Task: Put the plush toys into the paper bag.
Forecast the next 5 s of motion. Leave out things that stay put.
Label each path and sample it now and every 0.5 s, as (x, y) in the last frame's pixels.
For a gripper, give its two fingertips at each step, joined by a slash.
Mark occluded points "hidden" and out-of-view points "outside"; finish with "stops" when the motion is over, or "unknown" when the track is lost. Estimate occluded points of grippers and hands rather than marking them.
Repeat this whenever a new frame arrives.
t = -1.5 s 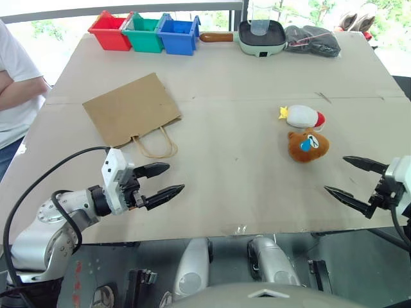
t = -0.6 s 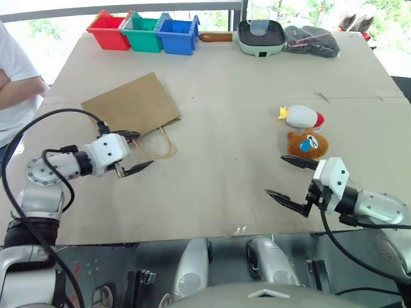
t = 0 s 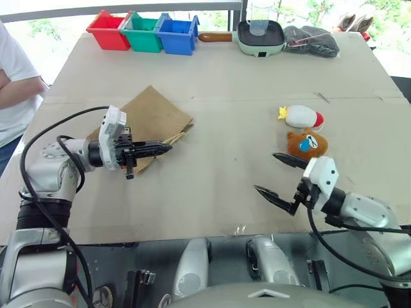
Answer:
brown paper bag: (141, 129) (144, 130) (147, 132) (147, 132) (155, 147) (163, 155) (159, 158) (165, 139) (173, 134) (182, 136) (194, 136)
left gripper: (168, 145)/(173, 148) (176, 153)/(179, 160) (183, 160)/(185, 171) (189, 158)/(192, 174) (188, 147)/(191, 152) (191, 119)/(195, 121) (169, 94)/(172, 95) (182, 73)/(187, 74) (166, 57)/(170, 59) (181, 78)/(185, 79) (200, 76)/(204, 77)
right gripper: (272, 155)/(254, 185) (269, 155)/(251, 187) (265, 155)/(249, 188) (266, 156)/(250, 189) (231, 151)/(228, 160) (182, 155)/(180, 161) (176, 154)/(175, 161) (174, 133)/(170, 144) (193, 124)/(182, 144) (254, 119)/(233, 143) (302, 141)/(294, 151)

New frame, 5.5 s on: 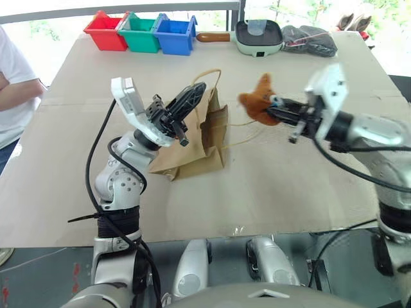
brown paper bag: (191, 137) (190, 139) (187, 142) (185, 141) (186, 143) (189, 144) (186, 145) (184, 141) (182, 139) (186, 137) (197, 136)
brown bear plush toy: (261, 102) (222, 126) (202, 140) (198, 141) (201, 142) (202, 145) hidden (193, 143) (190, 139) (192, 137) (201, 140)
white, red and yellow plush toy: (300, 117) (300, 117) (300, 117) (289, 116) (249, 114) hidden (205, 146) (206, 146) (204, 141) (205, 136) (214, 132)
left gripper: (202, 83)/(206, 84) (199, 85)/(203, 86) (194, 88)/(198, 90) (191, 83)/(195, 84) (194, 77)/(198, 78) (216, 92)/(220, 94) (180, 88)/(184, 89) (171, 71)/(175, 73) (164, 65)/(169, 68) (163, 70)/(168, 74) (166, 82)/(172, 88)
right gripper: (268, 99)/(264, 110) (249, 108)/(242, 123) (253, 103)/(241, 126) (296, 108)/(286, 119) (258, 107)/(251, 116) (198, 132)/(196, 141) (217, 135)/(213, 156) (257, 146)/(246, 158) (247, 147)/(239, 150) (230, 114)/(226, 119) (236, 108)/(227, 123)

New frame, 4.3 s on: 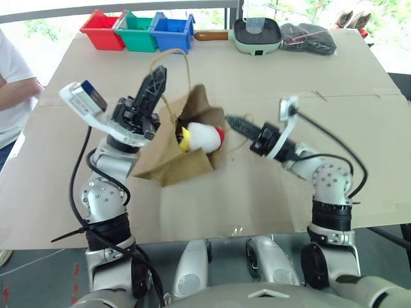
brown paper bag: (181, 138) (192, 137) (204, 136) (219, 137) (239, 141) (258, 146) (262, 149) (266, 153) (270, 158) (273, 164) (273, 166)
brown bear plush toy: (188, 137) (197, 139) (207, 141) (219, 143) hidden hidden hidden hidden hidden hidden hidden
white, red and yellow plush toy: (202, 138) (210, 134) (219, 129) (229, 127) (241, 131) (254, 135) hidden hidden (265, 150) (269, 157) (271, 158)
left gripper: (161, 65)/(166, 68) (165, 78)/(170, 82) (168, 90)/(175, 96) (161, 98)/(171, 108) (182, 119)/(193, 130) (204, 140)/(215, 151) (208, 141)/(215, 153) (214, 142)/(217, 152) (221, 144)/(221, 153) (226, 151)/(226, 164) (230, 157)/(232, 174)
right gripper: (228, 116)/(225, 118) (233, 111)/(227, 121) (239, 105)/(228, 124) (244, 98)/(231, 125) (249, 116)/(238, 144) (253, 135)/(245, 162) (258, 134)/(249, 162) (263, 133)/(254, 162) (264, 134)/(257, 162) (263, 140)/(258, 154) (264, 136)/(258, 148)

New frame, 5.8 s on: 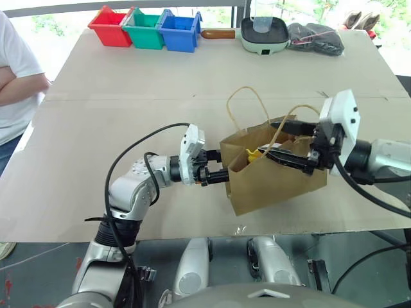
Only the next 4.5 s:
brown paper bag: (273, 165) (258, 143) (244, 122) (243, 119) (243, 118) (240, 121) (238, 123) stops
white, red and yellow plush toy: (271, 155) hidden hidden hidden hidden (240, 120) (240, 122) (240, 124) (243, 126) (243, 126)
left gripper: (239, 154)/(246, 173) (224, 136)/(232, 144) (211, 117)/(217, 118) (212, 115)/(218, 117) (208, 115)/(215, 121) (194, 119)/(206, 138) (197, 120)/(205, 133) (199, 122)/(205, 128) (188, 133)/(194, 145) (165, 151)/(174, 166)
right gripper: (270, 124)/(258, 148) (276, 115)/(259, 133) (281, 101)/(259, 119) (264, 105)/(253, 116) (256, 124)/(246, 139) (244, 136)/(240, 142) (271, 141)/(260, 158) (298, 147)/(279, 173) (321, 151)/(300, 182) (339, 155)/(319, 186)

